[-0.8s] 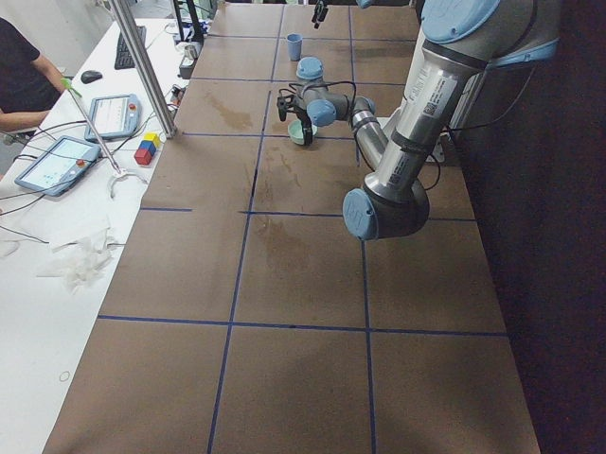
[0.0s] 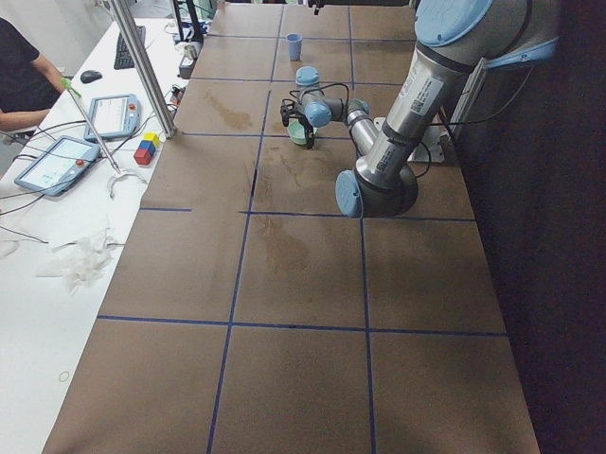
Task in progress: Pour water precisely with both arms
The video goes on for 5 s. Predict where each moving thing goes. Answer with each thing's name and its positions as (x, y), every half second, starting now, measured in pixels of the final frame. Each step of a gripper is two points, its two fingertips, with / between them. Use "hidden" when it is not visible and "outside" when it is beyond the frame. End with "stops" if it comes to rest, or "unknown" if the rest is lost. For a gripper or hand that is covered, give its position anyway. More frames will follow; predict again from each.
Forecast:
mint green bowl: (302, 132) (302, 132) (302, 132) (298, 134) (291, 137) (286, 151) (282, 173) hidden hidden hidden hidden
robot's left gripper: (311, 149)/(309, 137) (308, 145)/(307, 137) (307, 144)/(307, 141) (303, 141)/(303, 141) (294, 147)/(294, 146) (289, 160)/(289, 160) (288, 184)/(288, 184) (289, 216)/(289, 216) (289, 239)/(289, 239) (287, 259)/(288, 258) (287, 267)/(287, 266)

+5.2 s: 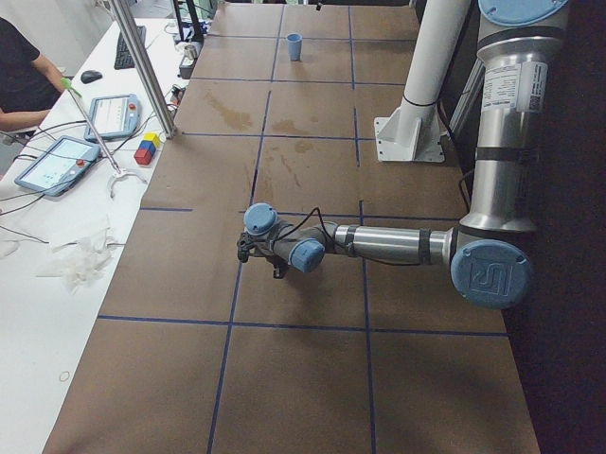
robot's left gripper: (287, 269)/(287, 268) (287, 273)/(287, 272) (283, 282)/(284, 267) (271, 283)/(271, 254) (265, 281)/(268, 250) (262, 288)/(269, 256) (280, 301)/(284, 268) (297, 316)/(298, 282) stops
robot's right gripper: (318, 10)/(312, 3) (318, 10)/(312, 3) (318, 10)/(312, 3) (318, 11)/(312, 4) (321, 14)/(315, 8) (318, 11)/(313, 5) (317, 4)/outside outside stops

